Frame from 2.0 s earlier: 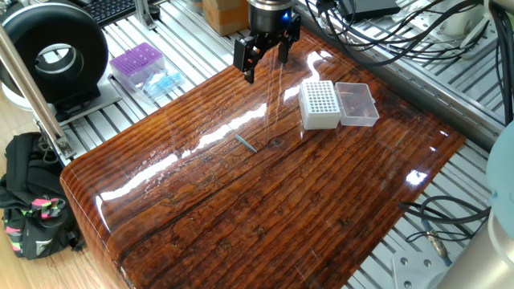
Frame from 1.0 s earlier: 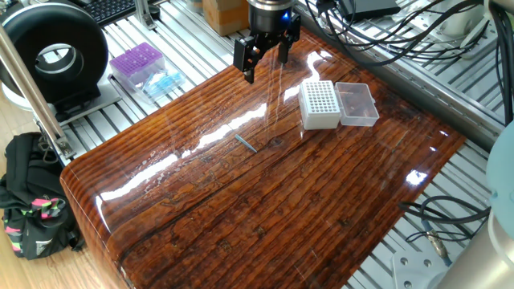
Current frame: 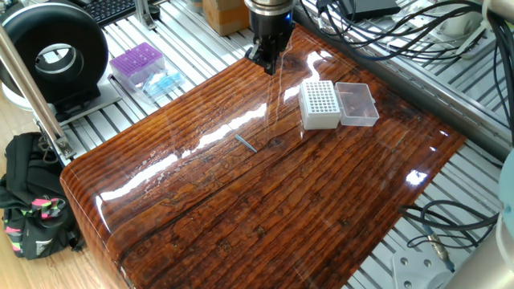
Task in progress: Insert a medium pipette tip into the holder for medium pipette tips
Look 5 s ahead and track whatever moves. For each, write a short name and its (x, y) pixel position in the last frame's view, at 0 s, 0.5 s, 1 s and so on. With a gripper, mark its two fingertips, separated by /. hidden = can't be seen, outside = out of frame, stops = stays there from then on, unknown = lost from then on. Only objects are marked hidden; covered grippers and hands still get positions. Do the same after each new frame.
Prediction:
gripper: (268, 74)/(268, 74) (266, 75)/(266, 74) (266, 75)/(266, 75) (269, 73)/(270, 73) (266, 71)/(266, 71) (255, 73)/(255, 73) (256, 74)/(256, 74) (254, 78)/(254, 78) (262, 85)/(263, 85) (270, 81)/(270, 81) (257, 78)/(257, 78)

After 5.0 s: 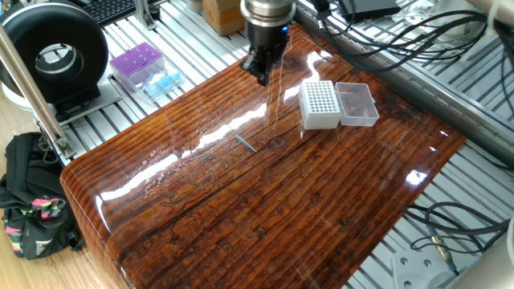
gripper: (269, 80)/(270, 80) (256, 79)/(256, 78) (249, 81)/(249, 81) (253, 83)/(253, 83) (247, 99)/(255, 93) (243, 118)/(250, 112) (239, 125)/(245, 120) (242, 130)/(248, 124) (235, 132)/(242, 126) (230, 132)/(238, 126) (231, 135)/(239, 129)

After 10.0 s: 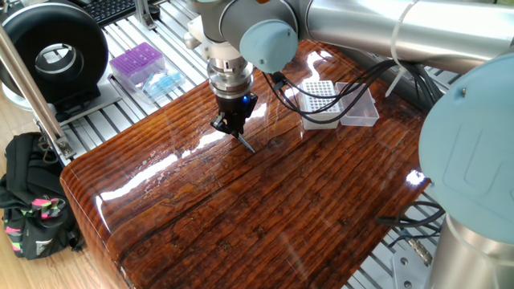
gripper: (233, 137)/(240, 132) (232, 139)/(239, 133) (232, 138)/(239, 133) (235, 136)/(238, 134) (236, 135)/(238, 134) (234, 134)/(239, 131) (226, 129)/(236, 123) (226, 133)/(236, 126) (231, 136)/(240, 130) stops

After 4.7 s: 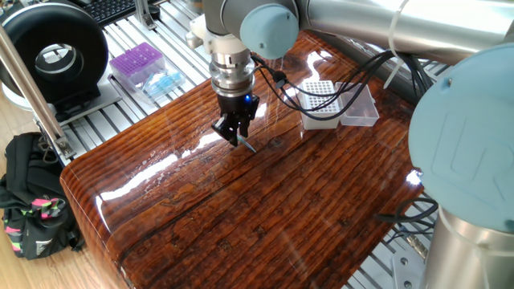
blue pipette tip: (244, 143) (245, 142) (245, 142) (245, 142) (246, 143) (246, 143) (247, 141) (248, 134) (248, 119) (252, 98) (259, 88)
gripper: (233, 145)/(243, 136) (230, 145)/(240, 136) (231, 143)/(240, 136) (233, 143)/(241, 136) (233, 142)/(241, 136) (235, 140)/(240, 135) (236, 138)/(239, 135) (236, 134)/(237, 132) (234, 122)/(236, 121) (236, 98)/(238, 95) (245, 85)/(246, 82)

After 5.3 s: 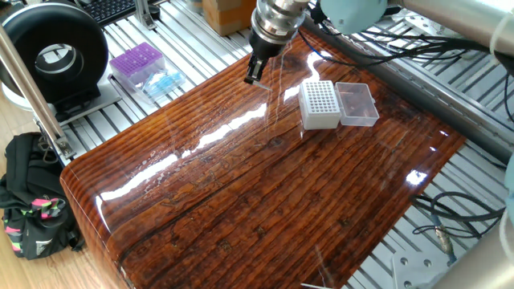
blue pipette tip: (261, 86) (261, 86) (261, 86) (270, 83) (265, 85) (252, 89) (243, 101) (238, 125) (235, 138) stops
gripper: (246, 84)/(248, 80) (244, 84)/(245, 81) (248, 84)/(248, 81) (254, 85)/(253, 82) (259, 86)/(258, 83) (244, 82)/(244, 80) (231, 90)/(231, 88) (224, 109)/(223, 106) (231, 131)/(230, 125) (241, 132)/(240, 127) (229, 122)/(229, 118)

